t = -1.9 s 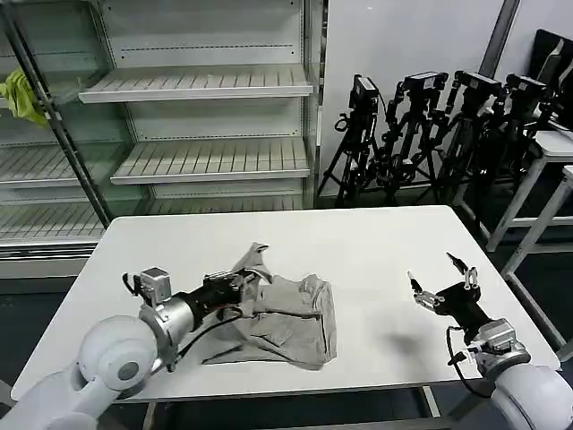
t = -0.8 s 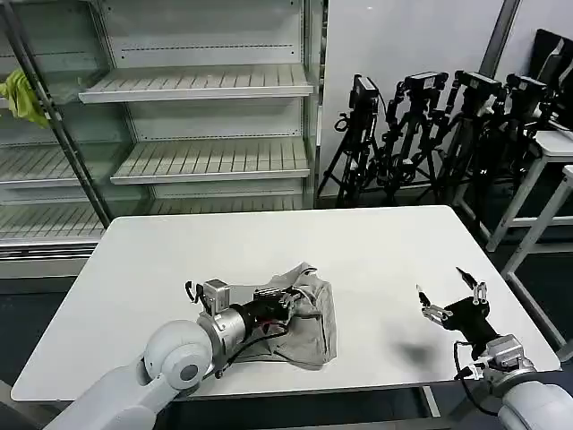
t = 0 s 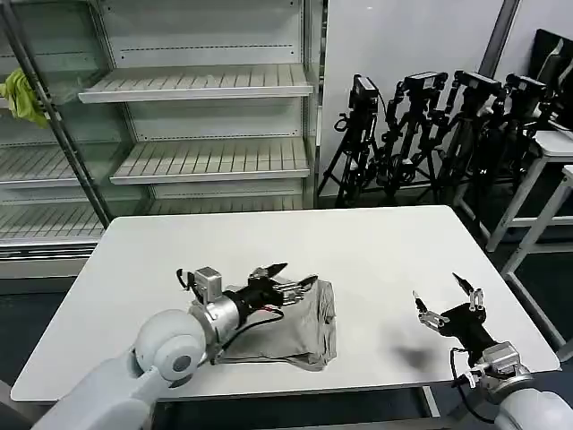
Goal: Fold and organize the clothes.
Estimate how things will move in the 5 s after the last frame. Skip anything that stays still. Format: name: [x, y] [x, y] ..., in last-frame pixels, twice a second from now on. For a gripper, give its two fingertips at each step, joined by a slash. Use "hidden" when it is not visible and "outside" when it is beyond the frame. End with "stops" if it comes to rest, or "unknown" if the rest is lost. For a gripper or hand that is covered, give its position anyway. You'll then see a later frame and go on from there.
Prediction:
gray printed shirt: [276, 322] [276, 322] [276, 322] [276, 322] [276, 322] [277, 323] [280, 323] [264, 325] [197, 322] [114, 299] [117, 302]
robot's left gripper: [286, 262]/[314, 273] [220, 274]/[248, 281] [203, 313]/[231, 318] [203, 323]/[231, 327] [209, 319]/[236, 324] [233, 318]/[234, 318] [236, 317]/[237, 318] [219, 316]/[220, 316] [151, 299]/[152, 299] [65, 264]/[67, 264] [25, 225]/[27, 226]
robot's right gripper: [418, 289]/[451, 274] [412, 269]/[446, 253] [410, 259]/[444, 242] [413, 263]/[448, 247] [415, 269]/[451, 253] [420, 273]/[456, 258] [419, 276]/[455, 261] [412, 270]/[448, 254] [405, 253]/[441, 237] [403, 239]/[439, 223] [400, 238]/[435, 223]

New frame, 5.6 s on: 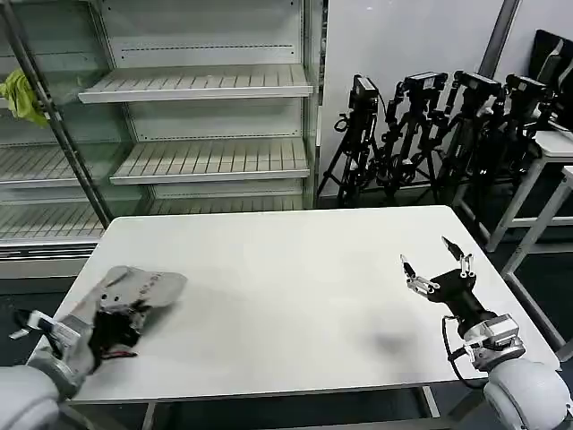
gray printed shirt: [121, 306] [154, 316] [190, 316] [221, 317] [227, 322] [227, 322] [227, 322] [227, 322] [227, 322] [249, 321] [269, 320]
robot's left gripper: [151, 295]/[153, 296] [199, 311]/[205, 314] [240, 296]/[243, 298] [265, 279]/[293, 294] [264, 261]/[294, 277] [172, 237]/[207, 249] [121, 254]/[160, 262] [112, 265]/[151, 272] [110, 268]/[150, 275] [119, 269]/[155, 274] [129, 269]/[164, 275]
robot's right gripper: [406, 253]/[441, 239] [404, 271]/[439, 256] [410, 279]/[444, 265] [409, 278]/[443, 263] [401, 274]/[435, 260] [338, 287]/[369, 277] [278, 318]/[308, 308] [261, 329]/[286, 323] [278, 326]/[278, 326] [305, 316]/[305, 316] [314, 311]/[343, 308]

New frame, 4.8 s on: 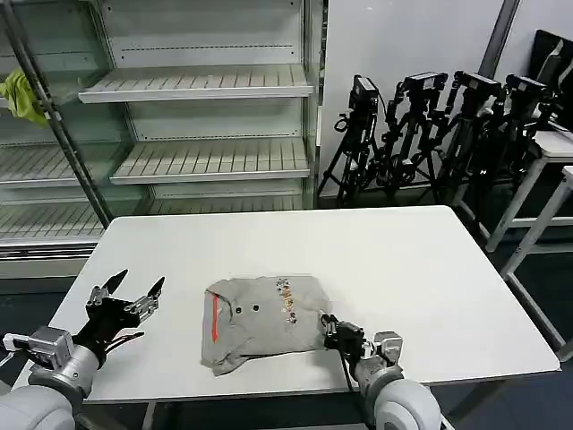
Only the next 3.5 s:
gray printed shirt: [265, 320] [275, 319] stops
robot's left gripper: [125, 269]/[161, 275] [136, 269]/[172, 276] [141, 258]/[179, 264] [148, 237]/[185, 243] [151, 231]/[188, 239] stops
robot's right gripper: [321, 311]/[321, 311] [324, 310]/[354, 306] [348, 296]/[380, 289] [390, 250]/[429, 241] [429, 229]/[476, 219] stops

